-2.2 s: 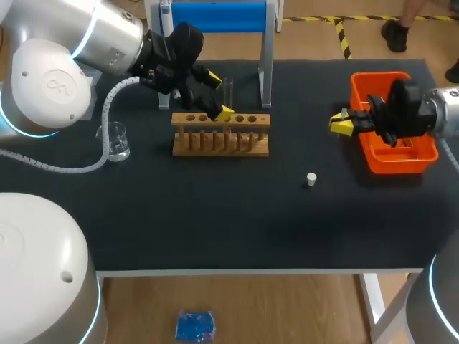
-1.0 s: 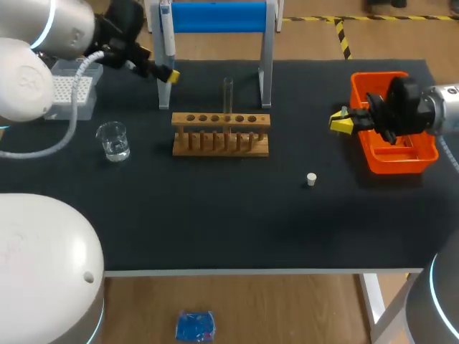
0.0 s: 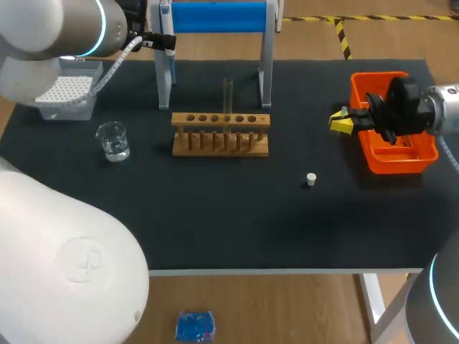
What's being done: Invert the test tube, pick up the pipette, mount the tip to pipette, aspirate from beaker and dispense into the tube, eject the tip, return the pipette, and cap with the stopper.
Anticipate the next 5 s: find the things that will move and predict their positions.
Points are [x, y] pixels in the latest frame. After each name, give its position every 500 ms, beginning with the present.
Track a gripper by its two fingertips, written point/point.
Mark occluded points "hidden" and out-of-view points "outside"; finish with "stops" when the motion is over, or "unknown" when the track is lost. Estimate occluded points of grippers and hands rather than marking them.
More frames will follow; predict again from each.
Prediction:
robot's left gripper: [136, 33]/[171, 40] [142, 32]/[178, 36] [148, 32]/[183, 35] [151, 29]/[187, 31] [153, 22]/[187, 22] [156, 16]/[190, 17] [159, 16]/[192, 17] [161, 16]/[194, 18] [161, 16]/[194, 18] [161, 17]/[191, 18] [170, 18]/[184, 19]

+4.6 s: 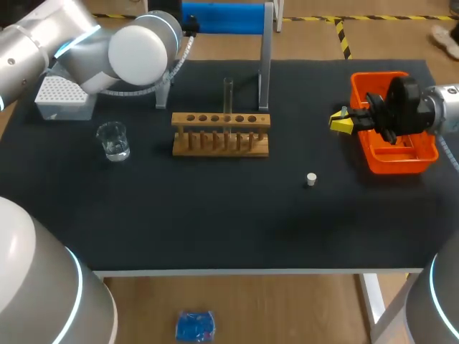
white and blue pipette: [171, 34] [174, 34] [175, 30] [174, 22] [174, 18] [170, 18] [166, 21] [163, 23] [161, 25] [187, 22] [207, 27]
robot's left gripper: [163, 17]/[189, 18] [170, 18]/[183, 19] [172, 14]/[181, 14] [171, 3]/[180, 3] outside outside outside/[176, 1] [160, 1]/[168, 6] outside/[176, 2] outside outside/[221, 5]

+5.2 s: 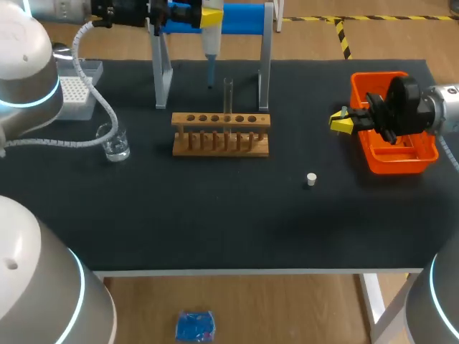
white and blue pipette: [212, 30] [236, 42] [234, 44] stops
translucent blue pipette tip: [341, 122] [341, 122] [341, 122] [341, 122] [341, 122] [333, 122] [313, 122] [292, 122] [266, 120] [242, 119] [229, 117]
robot's left gripper: [223, 5]/[223, 14] [248, 21]/[246, 30] [246, 25]/[245, 34] [241, 23]/[241, 31] stops
robot's right gripper: [329, 124]/[328, 122] [329, 124]/[328, 122] [329, 124]/[328, 122] [329, 124]/[328, 122] [329, 124]/[328, 122] [329, 124]/[328, 122] [325, 126]/[324, 124] [294, 129]/[293, 127] [256, 125]/[255, 122] [232, 123]/[232, 120] [219, 120]/[219, 118]

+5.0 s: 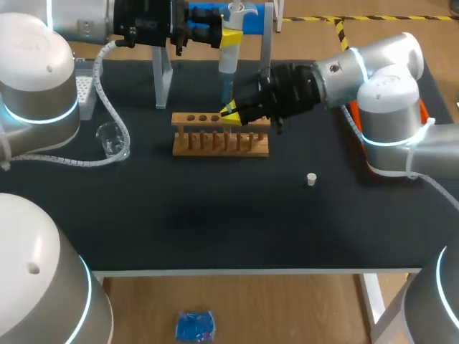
robot's right gripper: [219, 120]/[219, 118] [219, 120]/[218, 118] [220, 119]/[219, 117] [220, 120]/[219, 118] [217, 120]/[217, 118] [218, 119]/[217, 117] [217, 118]/[216, 116] [213, 117]/[213, 115] [214, 114]/[214, 112] [214, 111]/[214, 109] [214, 105]/[214, 103]

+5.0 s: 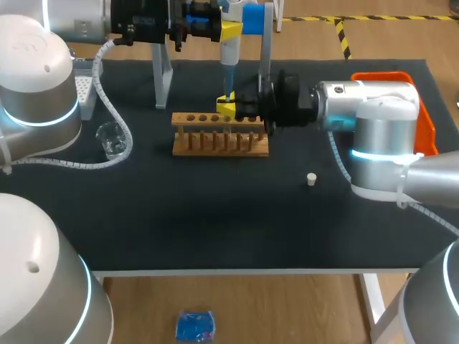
white and blue pipette: [231, 37] [230, 44] [229, 46] [229, 46] [229, 46] [227, 45] [188, 41] [134, 48] [98, 54] [93, 58] [93, 59]
translucent blue pipette tip: [227, 110] [226, 113] [225, 115] [225, 115] [225, 115] [221, 114] [188, 108] [144, 111] [115, 115] [112, 118] [112, 118]
robot's left gripper: [241, 18]/[242, 27] [240, 25]/[241, 34] [240, 25]/[241, 34] [240, 25]/[241, 34] [240, 25]/[241, 34] [239, 24]/[241, 33] [197, 20]/[199, 29] [130, 25]/[130, 34] [98, 36]/[97, 45] stops
robot's right gripper: [214, 105]/[214, 103] [215, 108]/[214, 91] [231, 127]/[225, 95] [257, 141]/[247, 111] stops

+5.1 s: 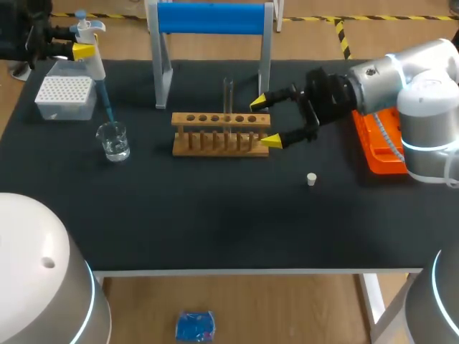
white and blue pipette: [93, 59] [93, 59] [93, 59] [93, 59] [93, 59] [93, 59] [93, 59] [93, 59] [93, 60] [93, 65] [93, 70]
robot's left gripper: [97, 39]/[95, 47] [97, 39]/[95, 47] [97, 39]/[95, 47] [97, 39]/[95, 47] [97, 39]/[95, 47] [97, 39]/[95, 47] [97, 39]/[95, 47] [97, 39]/[95, 47] [97, 41]/[96, 49] [97, 47]/[96, 54] [97, 52]/[96, 59]
robot's right gripper: [259, 142]/[248, 111] [259, 142]/[248, 111] [246, 146]/[240, 116] [201, 157]/[205, 126] [169, 159]/[179, 129] [158, 161]/[170, 132] [149, 161]/[162, 133] stops

